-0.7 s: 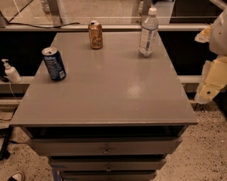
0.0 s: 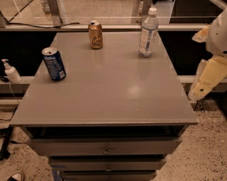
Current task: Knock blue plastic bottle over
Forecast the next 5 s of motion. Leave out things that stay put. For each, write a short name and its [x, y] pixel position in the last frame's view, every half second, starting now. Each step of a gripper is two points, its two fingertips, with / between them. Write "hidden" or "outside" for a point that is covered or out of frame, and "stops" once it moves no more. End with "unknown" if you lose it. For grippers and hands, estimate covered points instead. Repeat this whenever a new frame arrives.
clear plastic bottle with blue label: [149, 34] [149, 34] [149, 34] [149, 34] [149, 34] [149, 34] [149, 34] [149, 34] [147, 33] [145, 30] [139, 21]
robot gripper with yellow fingers: [192, 98]/[193, 39] [178, 83]/[188, 32] [165, 69]/[182, 26] [155, 59]/[178, 22] [154, 59]/[177, 22] [145, 53]/[171, 23] [138, 46]/[165, 25] [134, 42]/[157, 28] [135, 39]/[151, 30] [134, 35]/[146, 28] [129, 29]/[140, 19]

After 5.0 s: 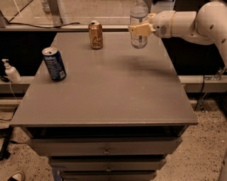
clear plastic bottle with blue label: [139, 21] [139, 27] [140, 40] [141, 56] [140, 62] [140, 61] [136, 63] [133, 66] stops
robot gripper with yellow fingers: [129, 29]/[140, 19] [131, 37]/[139, 21] [135, 51]/[138, 32] [137, 67]/[137, 47] [138, 74]/[134, 53] [138, 73]/[133, 53] [144, 78]/[129, 49] [149, 82]/[126, 45] [152, 78]/[135, 38] [159, 69]/[153, 27] [171, 57]/[182, 13]

